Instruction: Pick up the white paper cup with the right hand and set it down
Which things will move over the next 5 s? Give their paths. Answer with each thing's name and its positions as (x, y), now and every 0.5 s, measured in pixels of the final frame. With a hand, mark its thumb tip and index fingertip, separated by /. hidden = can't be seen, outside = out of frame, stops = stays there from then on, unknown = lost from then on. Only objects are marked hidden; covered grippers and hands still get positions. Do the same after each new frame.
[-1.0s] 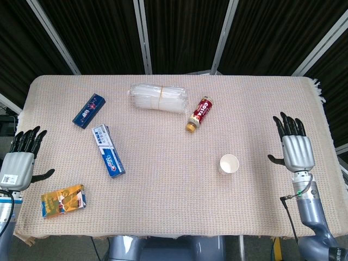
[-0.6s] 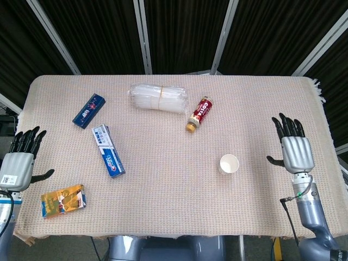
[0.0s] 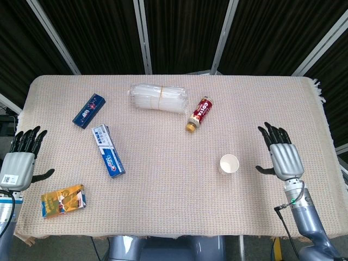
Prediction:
white paper cup: (228, 164) (228, 164) (228, 164) (228, 164) (226, 165) (218, 162) (220, 158) (226, 156) (226, 156) (226, 156) (220, 153)
right robot hand: (256, 166)/(258, 127) (238, 180)/(233, 147) (233, 179)/(228, 148) (231, 178)/(226, 152) (227, 175)/(224, 154) (217, 171)/(218, 151) (221, 166)/(224, 144) (229, 163)/(233, 132) (223, 166)/(224, 142) (221, 165)/(221, 147) (214, 159)/(217, 145)

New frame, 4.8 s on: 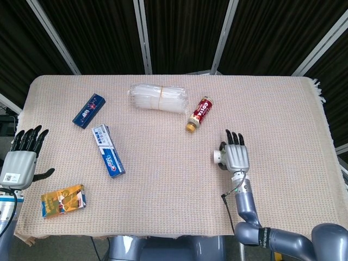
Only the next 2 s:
white paper cup: (224, 157) (214, 148) (207, 154) (209, 155) (213, 155)
right robot hand: (219, 164)/(220, 149) (207, 153)/(212, 139) (200, 158)/(207, 145) (203, 158)/(211, 145) (209, 160)/(224, 136)

